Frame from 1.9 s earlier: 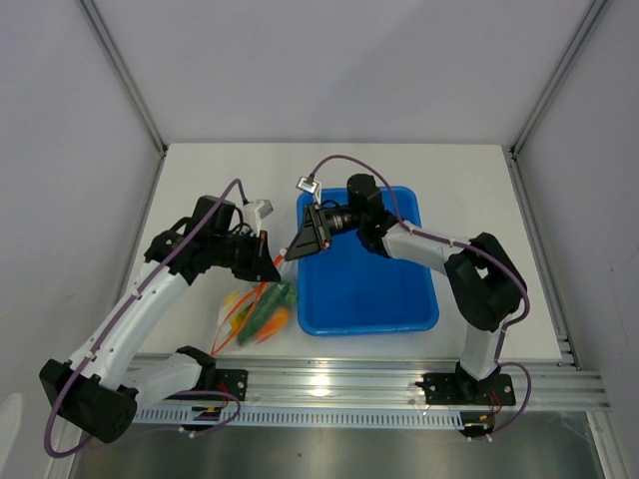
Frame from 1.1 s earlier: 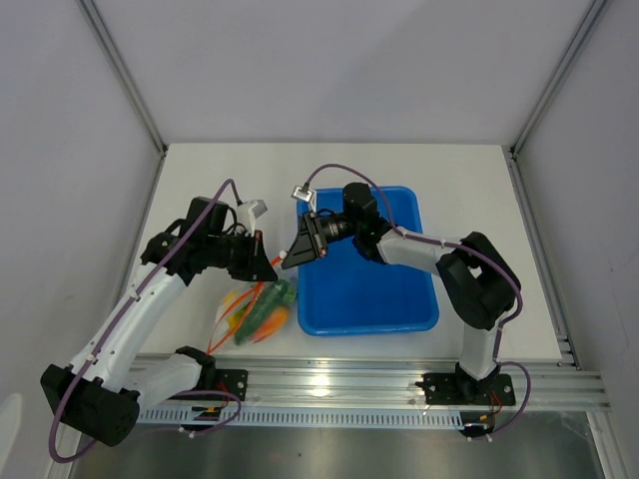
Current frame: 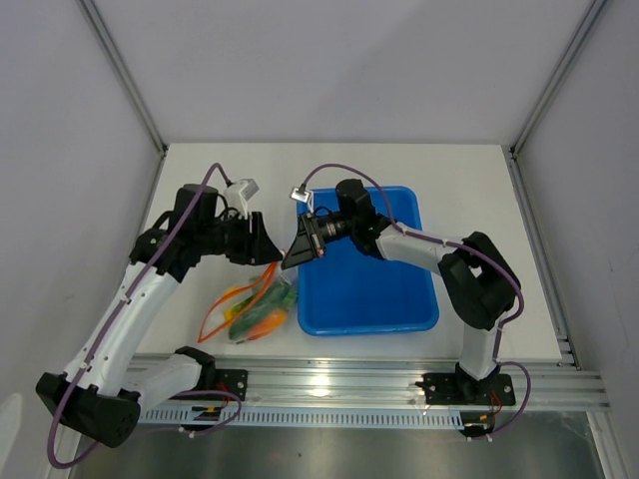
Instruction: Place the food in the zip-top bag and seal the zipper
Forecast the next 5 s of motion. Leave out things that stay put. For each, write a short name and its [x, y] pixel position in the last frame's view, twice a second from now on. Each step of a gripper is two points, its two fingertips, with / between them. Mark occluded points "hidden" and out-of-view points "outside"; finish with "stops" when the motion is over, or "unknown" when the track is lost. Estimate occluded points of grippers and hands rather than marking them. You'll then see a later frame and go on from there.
robot's left gripper: [271, 254]/[282, 256] [273, 253]/[283, 254] [278, 252]/[282, 252] [280, 253]/[282, 253] [280, 254]/[280, 254] [279, 253]/[279, 253] [278, 257]/[278, 257] [276, 263]/[276, 263] stops
robot's right gripper: [281, 267]/[281, 267] [280, 267]/[280, 267] [280, 268]/[280, 268] [279, 267]/[279, 267] [279, 267]/[279, 267] [279, 261]/[279, 261] [279, 260]/[279, 260] [282, 253]/[282, 253] [283, 254]/[281, 255] [276, 270]/[276, 271] [277, 272]/[277, 272]

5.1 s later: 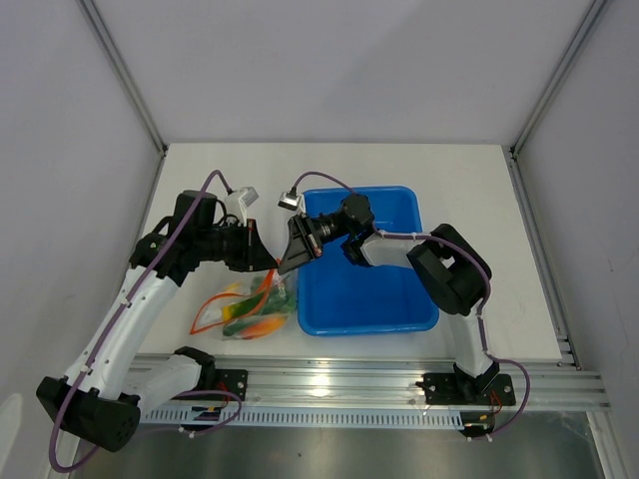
robot's left gripper: [276, 264]/[276, 264] [274, 258]/[274, 258] [273, 257]/[273, 257] [271, 259]/[271, 259] [271, 262]/[271, 262] [275, 263]/[275, 263] [275, 264]/[275, 264] [274, 262]/[274, 262] [268, 262]/[269, 262] [262, 268]/[263, 268] [254, 278]/[254, 278]
robot's right gripper: [277, 272]/[277, 272] [272, 261]/[272, 261] [274, 253]/[274, 253] [275, 250]/[275, 250] [282, 249]/[286, 246] [280, 261]/[280, 258] [276, 270]/[276, 270] [273, 268]/[273, 268] [272, 259]/[272, 259] [275, 254]/[275, 254] [272, 246]/[272, 246]

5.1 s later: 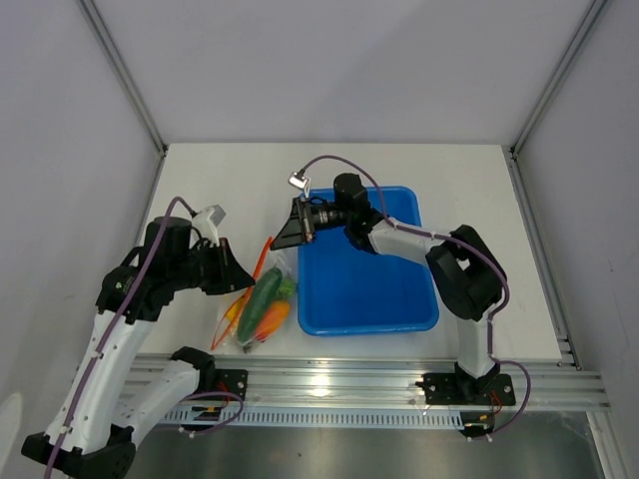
clear zip-top bag with orange zipper and toy food: [258, 301] [253, 334] [255, 331] [258, 323] [258, 320] [257, 318] [259, 315] [260, 313] [264, 302] [267, 294] [265, 296]
robot's left gripper: [252, 281]/[253, 281] [244, 309]/[245, 309] [249, 302]/[250, 301] [251, 296]/[252, 296] [254, 292]/[255, 292] [253, 293]/[253, 293] [247, 297]/[248, 297] [248, 296]/[248, 296] [256, 271]/[256, 271] [258, 266]/[258, 266] [259, 266]/[259, 266]
robot's right gripper: [271, 245]/[271, 245] [272, 233]/[272, 233] [260, 266]/[258, 267] [260, 264]/[260, 265] [264, 274]/[263, 274] [261, 274]/[261, 274] [262, 241]/[262, 241] [252, 216]/[265, 212] [260, 238]/[288, 237] [256, 239]/[289, 241] [257, 248]/[284, 248]

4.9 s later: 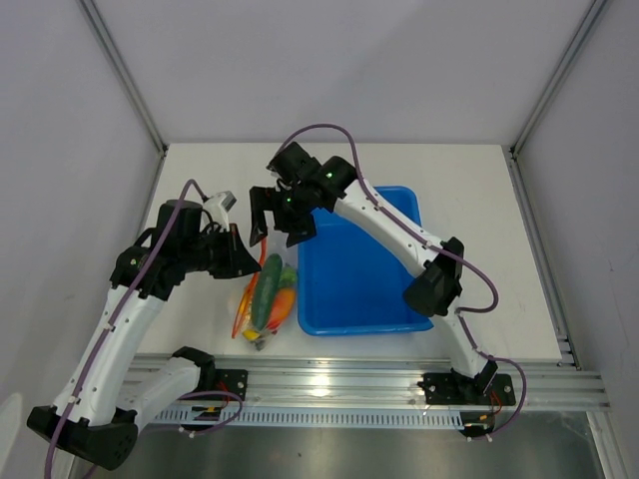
clear zip-top bag with orange zipper and toy food: [266, 294] [264, 299] [264, 300] [268, 299] [268, 299] [269, 300] [269, 302] [270, 299] [270, 289] [270, 279] [270, 269]
robot's left gripper: [259, 267]/[259, 267] [259, 267]/[259, 267] [259, 268]/[259, 268] [259, 274]/[259, 274] [255, 289]/[255, 289] [255, 293]/[255, 293] [261, 285]/[261, 285] [261, 285]/[261, 285] [261, 284]/[261, 284] [254, 295]/[254, 295] [222, 297]/[253, 293]
robot's right gripper: [252, 245]/[286, 245] [268, 253]/[273, 253] [271, 255]/[271, 255] [270, 242]/[270, 242] [286, 214]/[286, 214] [265, 228]/[298, 226] [262, 266]/[287, 259] [279, 256]/[279, 256] [276, 243]/[276, 243] [270, 230]/[270, 230] [257, 224]/[257, 224]

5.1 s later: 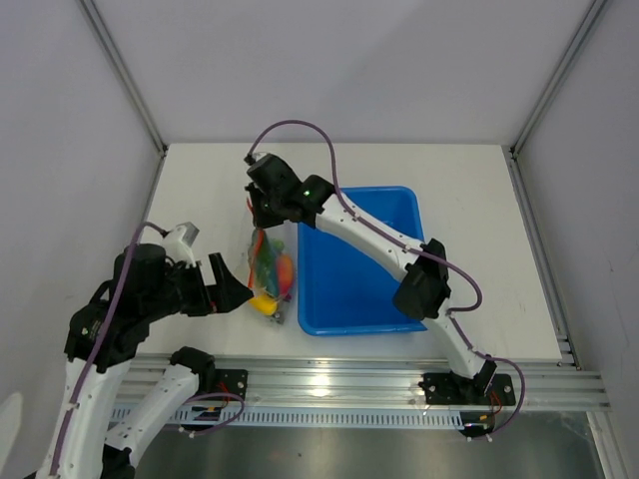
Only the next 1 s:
clear zip-top bag with orange zipper and toy food: [270, 268] [253, 272] [236, 276]
robot's left gripper: [220, 295]/[251, 292] [206, 303]/[238, 298] [211, 308]/[242, 302]
robot's right gripper: [255, 222]/[255, 222] [224, 216]/[228, 214] [211, 225]/[242, 209]

